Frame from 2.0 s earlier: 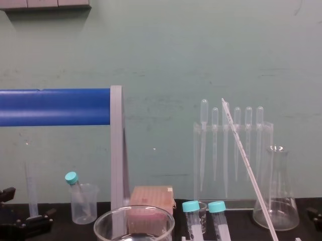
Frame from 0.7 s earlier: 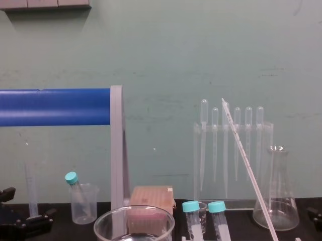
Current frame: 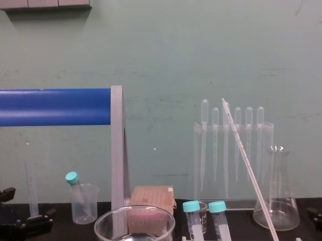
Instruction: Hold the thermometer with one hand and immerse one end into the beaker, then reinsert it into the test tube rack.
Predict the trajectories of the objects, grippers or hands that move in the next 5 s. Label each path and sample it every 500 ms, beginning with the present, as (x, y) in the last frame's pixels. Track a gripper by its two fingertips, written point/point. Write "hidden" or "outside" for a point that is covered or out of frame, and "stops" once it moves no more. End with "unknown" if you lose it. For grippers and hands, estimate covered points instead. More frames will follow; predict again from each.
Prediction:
right gripper: (308, 211)/(321, 197) (306, 157)/(321, 150) (270, 113)/(309, 109) (233, 110)/(272, 107) (217, 122)/(257, 121) (216, 133)/(255, 132) (214, 140)/(253, 139) (212, 145)/(250, 144) (212, 145)/(250, 144) (218, 144)/(245, 143) (226, 144)/(238, 143)

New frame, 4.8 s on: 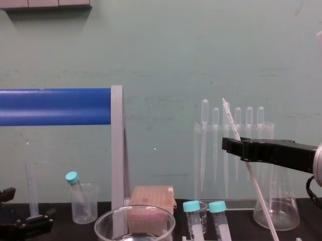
glass thermometer: (260, 198) (262, 197) (262, 193) (261, 172) (256, 118) (232, 75) (196, 59) (162, 63) (138, 82) (126, 113) (125, 135)
right gripper: (223, 144)/(240, 143) (231, 144)/(236, 143) (232, 139)/(237, 139) (233, 117)/(238, 117) (234, 63)/(239, 63) (216, 21)/(221, 22) (182, 3)/(186, 4) (145, 0)/(149, 0) (118, 13)/(123, 14) (104, 49)/(109, 50) (101, 79)/(105, 79)

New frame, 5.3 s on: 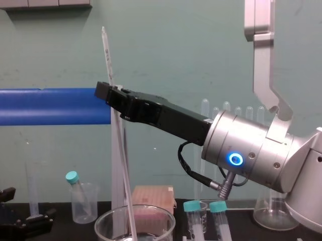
glass thermometer: (122, 144) (123, 151) (124, 156) stops
right gripper: (97, 89)/(101, 89) (97, 96)/(101, 96) (98, 101)/(103, 101) stops

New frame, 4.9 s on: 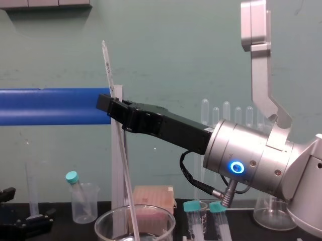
glass thermometer: (124, 156) (124, 156) (124, 156) (124, 156) (124, 156) (124, 155) (126, 144) (148, 83) (217, 15) (298, 53) (299, 99)
right gripper: (98, 101)/(103, 101) (98, 101)/(103, 101) (98, 101)/(103, 101) (98, 101)/(103, 101) (98, 101)/(103, 101) (98, 101)/(103, 101) (101, 88)/(106, 87) (129, 29)/(134, 30) (202, 0)/(207, 0) (283, 0)/(288, 0) (281, 38)/(286, 39)

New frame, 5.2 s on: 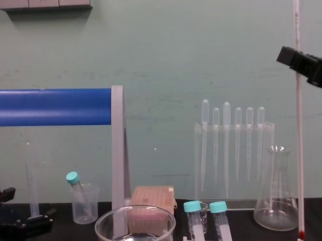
glass thermometer: (299, 117) (281, 123) (274, 139) (271, 159) (269, 173) (268, 179) (269, 179) (267, 183) (258, 197) stops
right gripper: (280, 54)/(285, 54) (262, 64)/(267, 65) (254, 83)/(259, 83) (248, 105)/(253, 105) (244, 120)/(249, 120) (242, 128)/(248, 127) (239, 127)/(249, 126) (234, 126)/(251, 125) (229, 127)/(255, 125) (246, 121)/(278, 117) (291, 138)/(315, 129)

